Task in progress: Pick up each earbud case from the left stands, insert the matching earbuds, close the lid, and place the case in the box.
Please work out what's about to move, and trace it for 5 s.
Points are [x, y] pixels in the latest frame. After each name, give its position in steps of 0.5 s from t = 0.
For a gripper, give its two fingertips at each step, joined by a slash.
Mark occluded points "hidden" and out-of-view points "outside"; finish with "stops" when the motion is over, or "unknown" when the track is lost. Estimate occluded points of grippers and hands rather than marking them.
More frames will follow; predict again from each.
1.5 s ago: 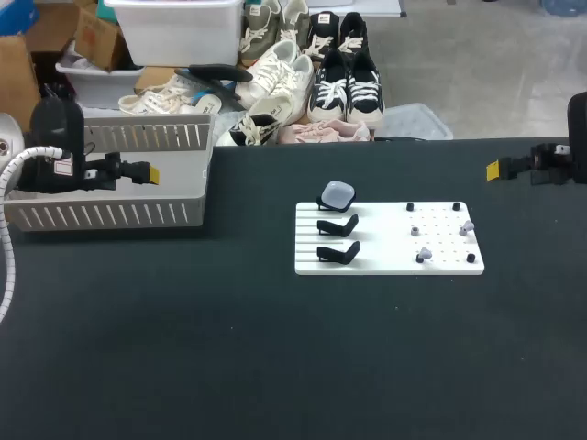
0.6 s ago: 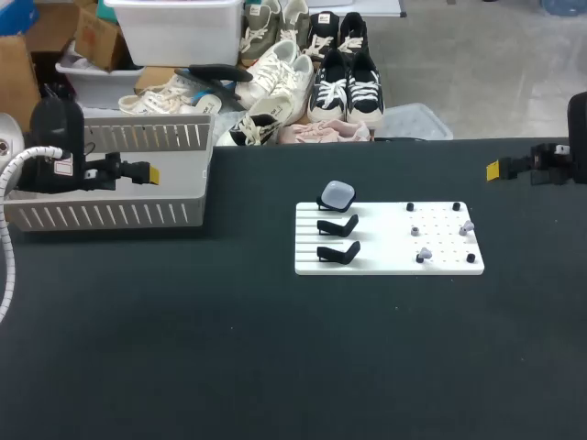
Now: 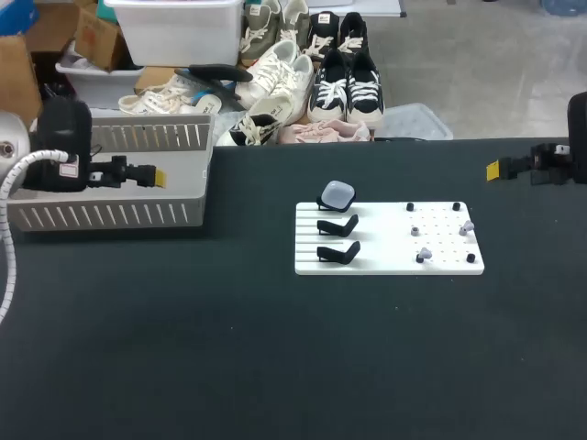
robot's left gripper: [119, 182]/[161, 181] [160, 159]/[196, 174] [204, 141]/[224, 172] [249, 149]/[257, 185] [285, 157]/[289, 193] [310, 166]/[312, 199] [319, 174]/[319, 203] [326, 183]/[325, 204] [331, 189]/[330, 202] stops

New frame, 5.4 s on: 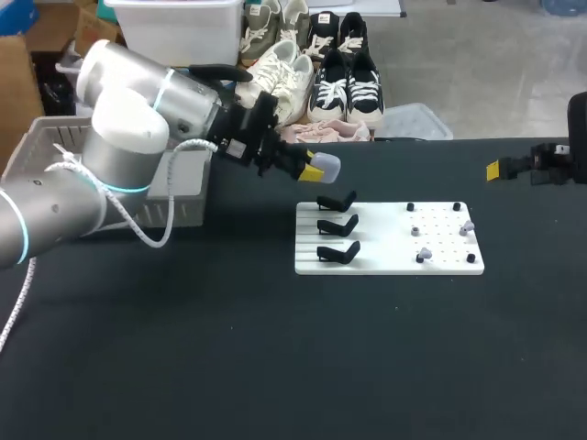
lavender earbud case: [324, 168] [323, 168] [318, 175] [317, 177] [335, 195] [341, 199] [348, 202] stops
robot's left gripper: [321, 168]/[320, 176] [320, 163]/[318, 173] [316, 173]/[314, 185] [313, 175]/[314, 187] [330, 192]/[331, 205] [338, 198]/[338, 210] [346, 199]/[345, 212] stops
robot's right gripper: [491, 174]/[531, 177] [491, 174]/[531, 177] [491, 174]/[531, 177] [490, 176]/[531, 179] [462, 181]/[500, 173] [424, 193]/[461, 173] [405, 210]/[446, 189] [392, 220]/[434, 198] [372, 218]/[415, 196] [360, 213]/[403, 191] [358, 210]/[401, 189]

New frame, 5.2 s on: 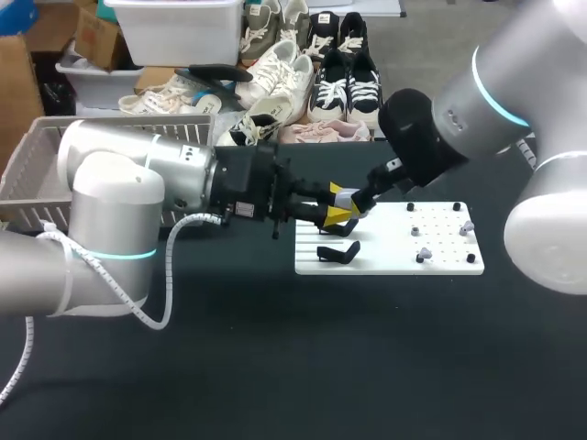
robot's right gripper: [358, 209]/[401, 188] [359, 192]/[403, 171] [405, 179]/[454, 152] [451, 212]/[499, 183] [456, 228]/[496, 205] [462, 228]/[486, 217] [464, 232]/[485, 222] [465, 232]/[481, 224] [467, 232]/[479, 226] [469, 232]/[476, 228] [469, 219]/[476, 214]

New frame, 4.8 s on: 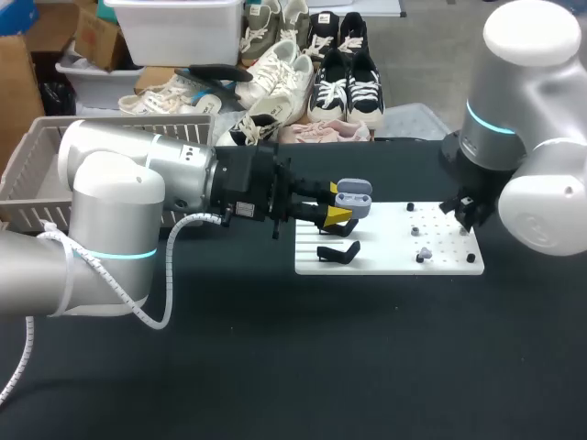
lavender earbud: hidden hidden hidden hidden [388, 186] [387, 185] [382, 185] [373, 186] [367, 186] [362, 187] [359, 188]
robot's right gripper: [468, 227]/[475, 223] [468, 207]/[475, 202] [424, 203]/[432, 198] [388, 201]/[397, 196] [387, 196]/[397, 192] [379, 191]/[390, 192] [383, 189]/[393, 191] [370, 195]/[379, 198] [366, 188]/[376, 191] [361, 192]/[371, 195] [357, 189]/[366, 192]

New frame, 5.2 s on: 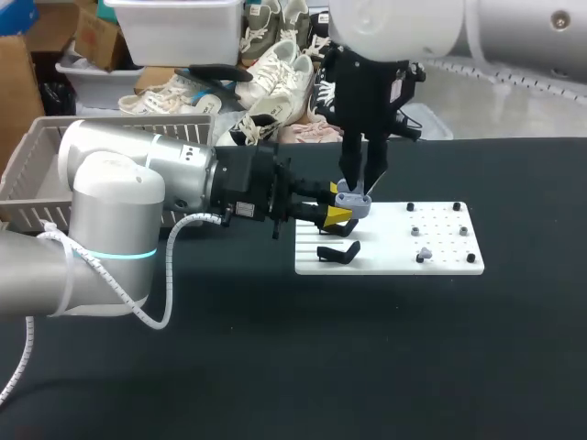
robot's right gripper: [358, 190]/[367, 193] [359, 193]/[368, 196] [359, 195]/[368, 198] [356, 200]/[366, 202] [351, 190]/[372, 196] [387, 198]/[411, 203] [422, 236]/[449, 244] [425, 246]/[448, 257] [424, 248]/[447, 257] [419, 250]/[441, 258] [422, 252]/[441, 259]

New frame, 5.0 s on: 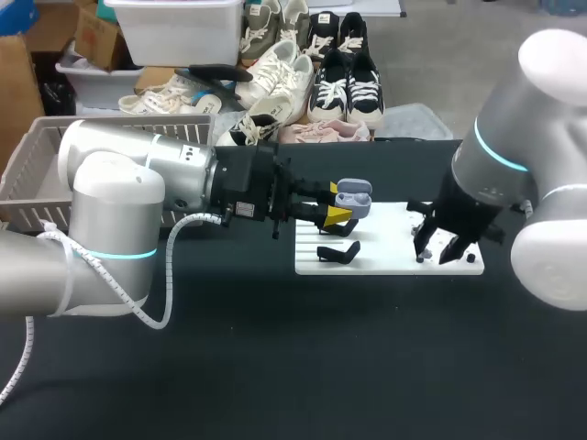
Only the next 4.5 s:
lavender earbud: [425, 254] [425, 254] [425, 255] [426, 250] [440, 238] [429, 208] [394, 179] [369, 182] [369, 185] [357, 186]
robot's right gripper: [422, 252]/[441, 259] [422, 254]/[438, 259] [423, 256]/[432, 259] [423, 253]/[432, 256] [437, 246]/[445, 249] [435, 197]/[445, 199] [387, 185]/[398, 185] [363, 183]/[374, 182] [366, 185]/[376, 183] [349, 184]/[359, 181]

